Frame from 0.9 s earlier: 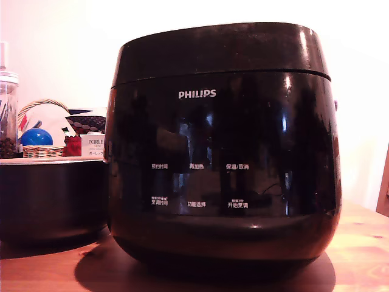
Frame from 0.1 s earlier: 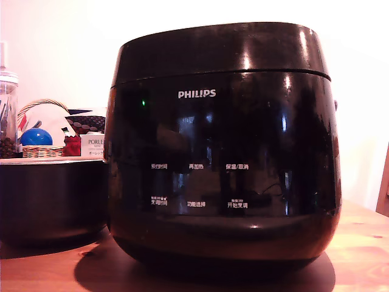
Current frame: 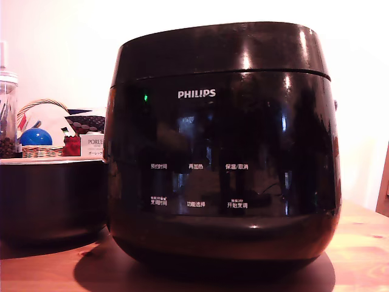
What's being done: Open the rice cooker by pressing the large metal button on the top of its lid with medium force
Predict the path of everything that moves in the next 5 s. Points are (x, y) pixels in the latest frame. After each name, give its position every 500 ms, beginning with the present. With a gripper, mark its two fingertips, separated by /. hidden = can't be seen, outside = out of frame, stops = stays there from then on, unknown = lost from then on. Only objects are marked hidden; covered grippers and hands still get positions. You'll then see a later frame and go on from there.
black rice cooker lid: (221, 51) (221, 51) (221, 51) (221, 51) (221, 51) (221, 51) (221, 51) (221, 51) (221, 51) (221, 36) (228, 31)
black robot gripper: outside outside outside (163, 8)/(165, 2) (191, 20)/(195, 14) (212, 39)/(219, 34) (213, 37)/(220, 33) (212, 39)/(219, 34) (212, 41)/(218, 36) outside outside

